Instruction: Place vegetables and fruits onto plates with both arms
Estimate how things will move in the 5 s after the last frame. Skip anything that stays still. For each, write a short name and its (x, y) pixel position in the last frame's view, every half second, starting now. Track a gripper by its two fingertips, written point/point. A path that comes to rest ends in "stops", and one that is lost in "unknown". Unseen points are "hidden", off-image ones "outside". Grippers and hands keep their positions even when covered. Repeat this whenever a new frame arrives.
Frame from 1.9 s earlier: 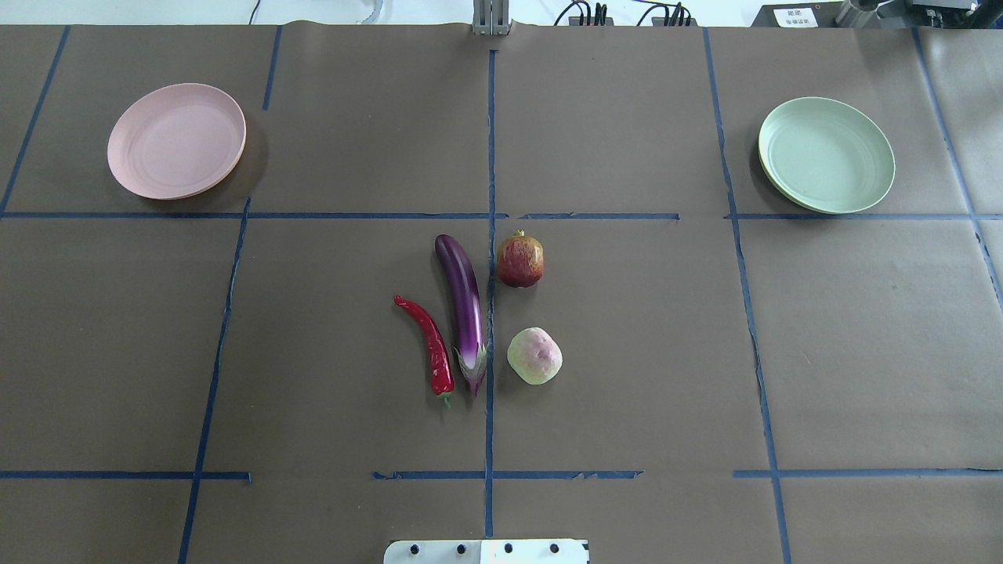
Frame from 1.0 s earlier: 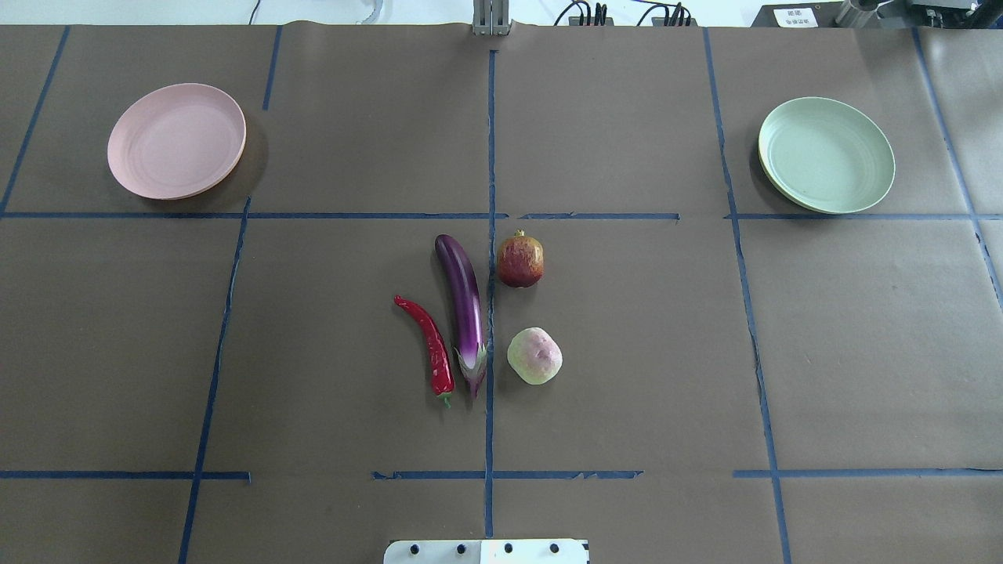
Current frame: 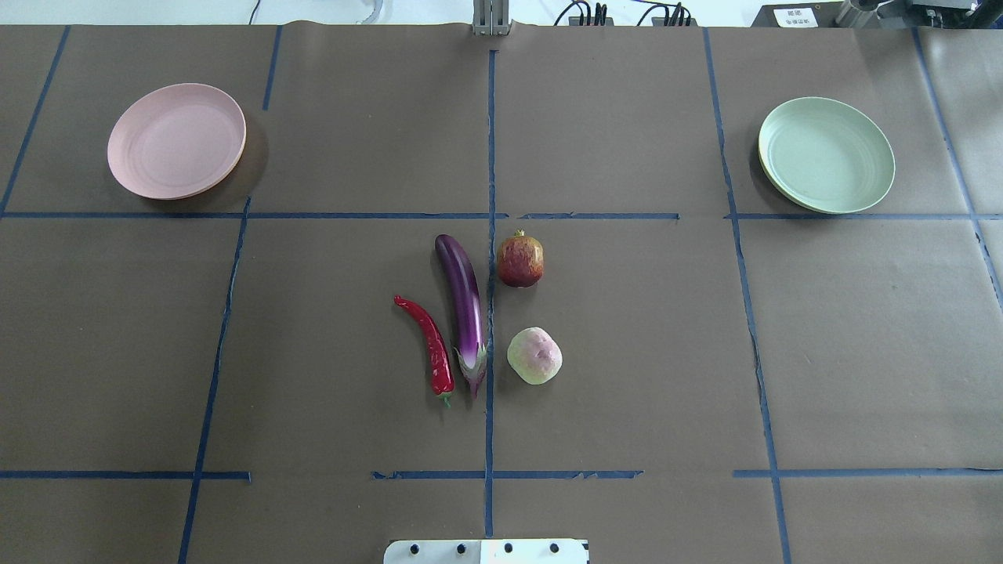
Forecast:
pale pink-green peach: (534, 356) (534, 356) (534, 356) (534, 356) (534, 356) (534, 356) (536, 356) (539, 357) (544, 355) (607, 291) (704, 214)
robot's right gripper: outside outside outside (928, 233)/(975, 232) (719, 239)/(772, 244) (567, 289)/(627, 298) (519, 329)/(580, 336) (512, 345)/(572, 351) (516, 352)/(569, 357) (556, 296)/(606, 302) (701, 201)/(752, 193)

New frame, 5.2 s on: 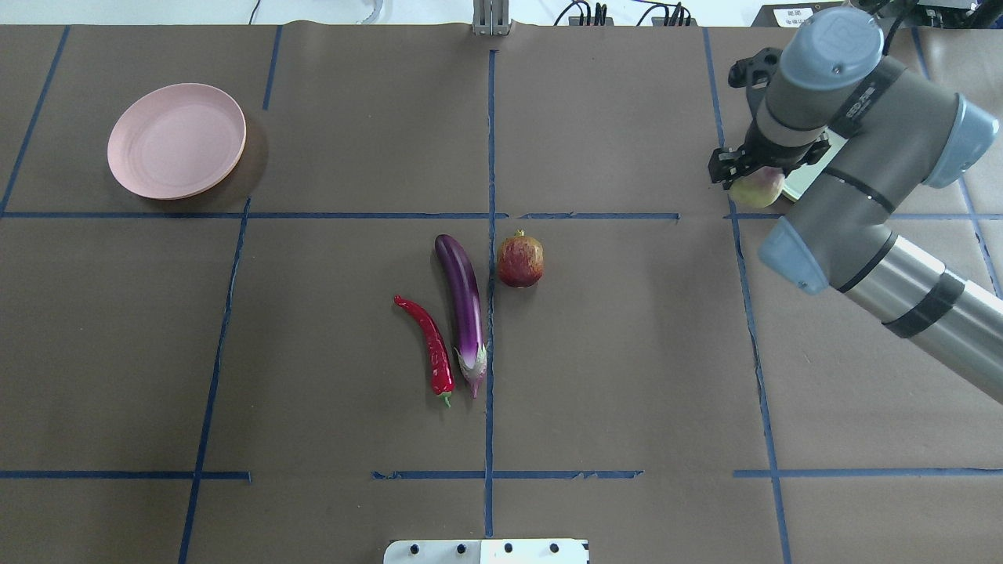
pale pink-green peach: (755, 180) (826, 143) (828, 142) (832, 136) (832, 136) hidden hidden (832, 136) (832, 136) (832, 136) hidden
purple eggplant: (465, 312) (465, 312) (465, 312) (465, 312) (465, 312) (447, 260) (392, 187) (266, 112) (236, 112) (200, 109) (192, 118)
red pomegranate: (520, 260) (520, 260) (520, 260) (520, 260) (520, 260) (520, 260) (520, 260) (520, 260) (520, 260) (523, 263) (603, 218)
robot's left gripper: outside (74, 247)/(127, 247) (285, 273)/(342, 264) (422, 296)/(479, 283) (450, 318)/(490, 311) (449, 278)/(471, 274) (344, 147)/(366, 138) (248, 108)/(268, 102) (228, 111)/(248, 106) (195, 105)/(216, 104) (156, 130)/(192, 130)
robot's right gripper: (761, 168)/(810, 156) (806, 145)/(854, 134) (805, 133)/(860, 123) (791, 125)/(845, 119) (749, 124)/(803, 123) (659, 159)/(713, 166) (541, 209)/(598, 224) (489, 253)/(546, 268) (494, 258)/(550, 266) (504, 265)/(548, 269) (530, 232)/(574, 237)

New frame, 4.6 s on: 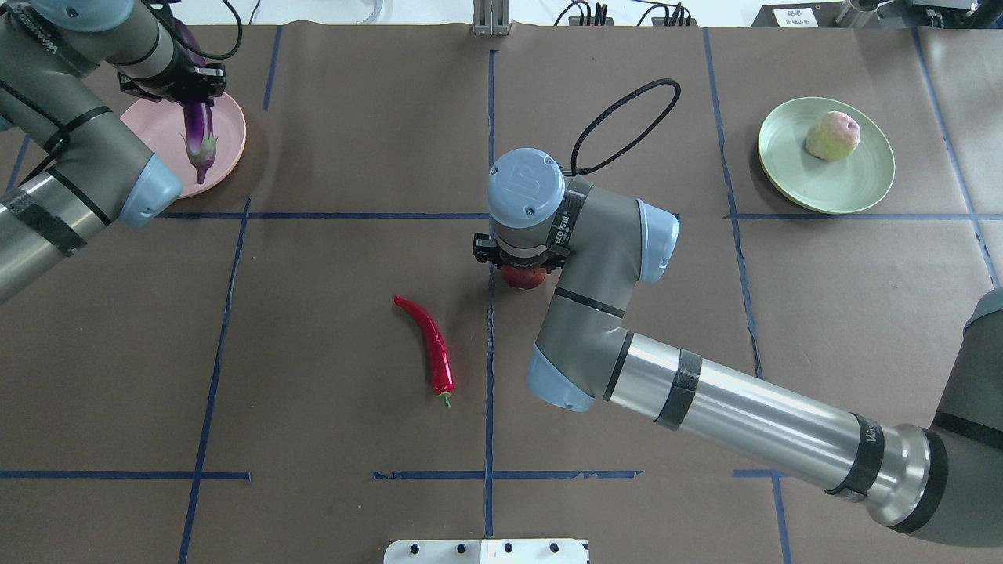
purple eggplant: (196, 108) (191, 119) (186, 130) stops
red pomegranate: (523, 263) (613, 213) (703, 165) (804, 145) (849, 149) (835, 155) (819, 162) stops
red chili pepper: (433, 346) (433, 346) (433, 346) (433, 346) (433, 346) (433, 346) (433, 346) (425, 295) (315, 161) (201, 123) (155, 134)
robot's left gripper: (191, 108)/(212, 107) (151, 130)/(195, 130) (188, 147)/(245, 143) (272, 200)/(326, 186) (361, 279)/(414, 256) (402, 338)/(454, 313) (426, 354)/(452, 341) (425, 303)/(436, 296) (314, 166)/(326, 159) (192, 112)/(205, 111) (126, 112)/(141, 113)
robot's right gripper: (504, 265)/(547, 268) (538, 224)/(583, 230) (677, 172)/(721, 167) (786, 155)/(829, 142) (822, 161)/(866, 147) (820, 156)/(874, 138) (819, 151)/(874, 134) (818, 146)/(872, 130) (785, 132)/(840, 127) (765, 163)/(822, 168) (755, 181)/(812, 184)

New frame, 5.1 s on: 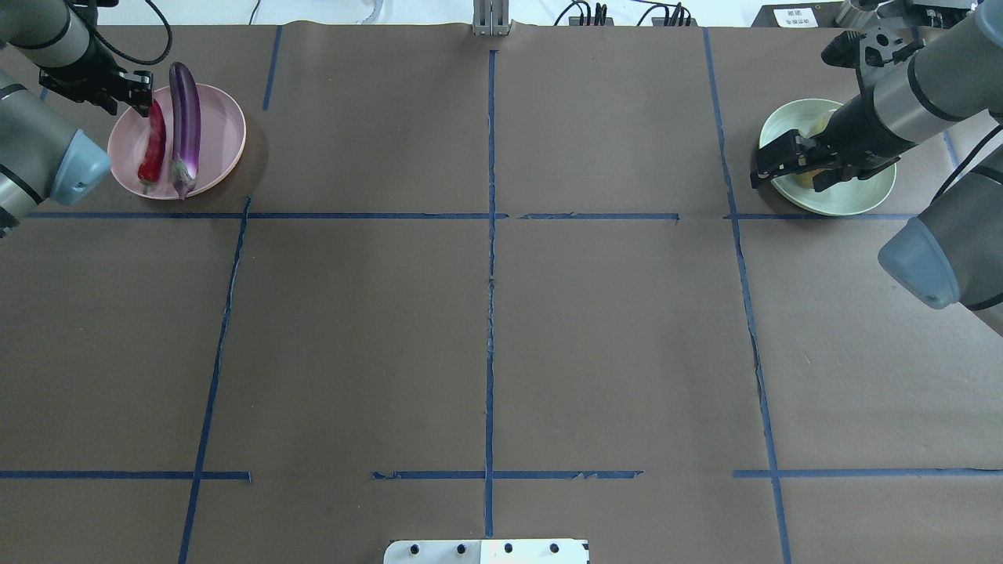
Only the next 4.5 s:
robot's left gripper: (124, 114)/(146, 115) (94, 132)/(155, 135) (6, 168)/(67, 178) outside outside outside outside outside outside outside
robot's right gripper: (753, 183)/(811, 186) (769, 194)/(827, 197) (897, 196)/(960, 202) outside outside outside outside outside outside outside

